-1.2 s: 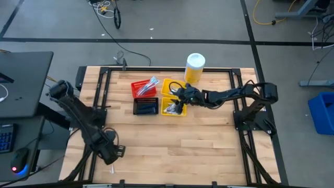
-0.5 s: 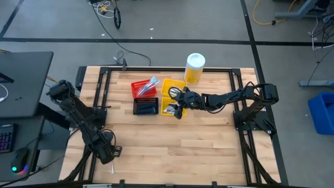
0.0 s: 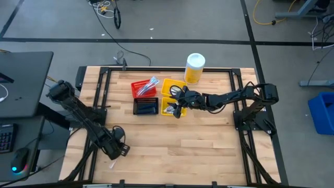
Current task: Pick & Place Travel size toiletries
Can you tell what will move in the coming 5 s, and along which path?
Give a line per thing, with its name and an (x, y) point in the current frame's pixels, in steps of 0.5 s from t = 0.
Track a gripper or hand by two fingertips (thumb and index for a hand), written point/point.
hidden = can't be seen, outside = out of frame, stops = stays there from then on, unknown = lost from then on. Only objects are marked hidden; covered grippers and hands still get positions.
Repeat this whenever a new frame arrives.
robot's left gripper: (119, 148)/(122, 150) (122, 144)/(124, 147) (121, 142)/(124, 147) (121, 140)/(125, 145) (120, 139)/(124, 144) (120, 140)/(123, 144) (128, 139)/(130, 141) (140, 126)/(142, 128) (150, 102)/(152, 105) (154, 79)/(155, 82) (150, 80)/(151, 83)
robot's right gripper: (167, 103)/(170, 97) (167, 103)/(170, 97) (167, 103)/(170, 97) (167, 103)/(170, 98) (167, 103)/(170, 98) (167, 103)/(170, 98) (167, 103)/(170, 98) (170, 111)/(171, 106) (173, 124)/(174, 118) (174, 129)/(175, 123) (174, 129)/(175, 123)

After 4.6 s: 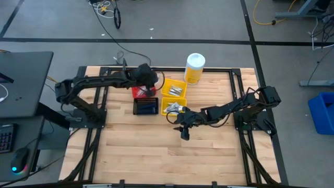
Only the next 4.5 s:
human hand: outside outside outside (2, 161)/(9, 159) (5, 160)/(13, 156) (6, 159)/(15, 154) stops
robot's left gripper: (155, 78)/(156, 81) (148, 81)/(149, 84) (148, 81)/(150, 86) (144, 85)/(146, 90) (139, 99)/(139, 101) (139, 101)/(139, 101) (139, 103)/(139, 103) (138, 105)/(138, 106) (138, 108)/(138, 108) (135, 109)/(135, 109)
robot's right gripper: (174, 129)/(175, 123) (174, 129)/(175, 123) (174, 129)/(175, 123) (184, 123)/(184, 120) (196, 121)/(196, 121) (206, 123)/(206, 123) (211, 120)/(211, 120) (211, 123)/(211, 123) (210, 117)/(210, 117) (210, 117)/(210, 117)

